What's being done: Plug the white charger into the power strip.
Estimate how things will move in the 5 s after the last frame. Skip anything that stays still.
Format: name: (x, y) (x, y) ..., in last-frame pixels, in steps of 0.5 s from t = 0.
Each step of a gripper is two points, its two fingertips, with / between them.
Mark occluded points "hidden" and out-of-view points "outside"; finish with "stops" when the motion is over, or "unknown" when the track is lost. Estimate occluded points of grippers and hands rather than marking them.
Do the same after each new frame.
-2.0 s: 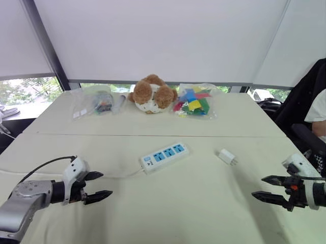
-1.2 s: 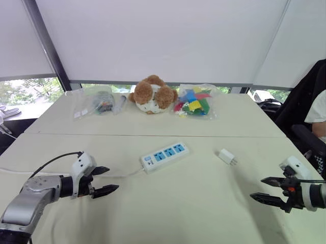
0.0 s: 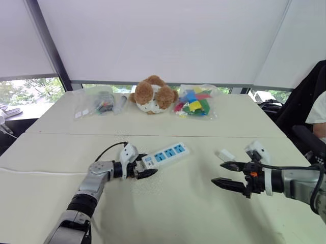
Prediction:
white power strip: (166, 157) (168, 163) (174, 169) (175, 170) (176, 171) (176, 173) stops
white charger: (228, 157) (227, 157) (232, 158) (231, 158) (231, 160) (234, 164) (239, 171) (238, 173) (240, 173) (240, 173) (205, 143)
left gripper: (149, 155)/(158, 170) (150, 156)/(155, 174) (156, 160)/(158, 179) (157, 162)/(160, 181) (157, 164)/(161, 184) (157, 165)/(161, 184) (158, 164)/(161, 183) (158, 164)/(161, 183) stops
right gripper: (220, 165)/(211, 180) (239, 150)/(227, 163) (231, 138)/(224, 150) (234, 151)/(229, 162) (232, 153)/(228, 162) (234, 157)/(232, 167) (235, 164)/(237, 176) (227, 166)/(232, 186) (230, 167)/(235, 185) (236, 168)/(238, 179) (202, 139)/(199, 147)

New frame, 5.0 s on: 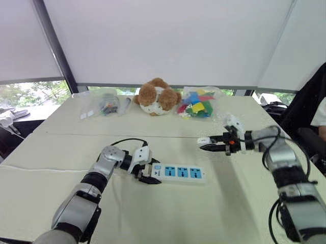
white power strip: (178, 174) (171, 173) (168, 175) (168, 175) (167, 176) (165, 178) (162, 181) (161, 182) (161, 182) (164, 182) (166, 180)
white charger: (205, 143) (193, 154) (190, 163) (187, 164) (185, 167) (182, 170) (180, 173) (178, 174) (178, 174) (181, 174) (184, 173)
left gripper: (160, 163)/(162, 182) (154, 163)/(154, 182) (152, 164)/(151, 183) (152, 164)/(150, 183) (151, 164)/(149, 184) (148, 167)/(147, 186) (146, 170)/(145, 189) (145, 171)/(144, 191) (145, 171)/(144, 191) (147, 171)/(146, 191) (150, 169)/(149, 189)
right gripper: (202, 139)/(199, 147) (191, 148)/(185, 154) (187, 157)/(183, 164) (184, 158)/(180, 165) (182, 161)/(178, 169) (180, 163)/(176, 171) (177, 166)/(174, 175) (176, 168)/(172, 177) (176, 168)/(172, 177) (179, 164)/(175, 184) (181, 167)/(175, 191)

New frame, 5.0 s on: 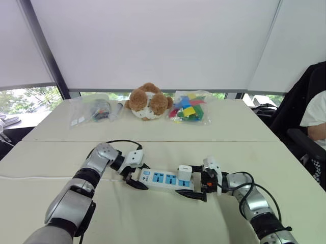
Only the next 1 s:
white power strip: (166, 180) (165, 175) (165, 174)
white charger: (184, 173) (183, 165) (184, 164)
left gripper: (150, 169)/(149, 189) (150, 166)/(150, 186) (138, 168)/(139, 189)
right gripper: (181, 167)/(175, 191) (214, 175)/(211, 199) (225, 174)/(221, 197)

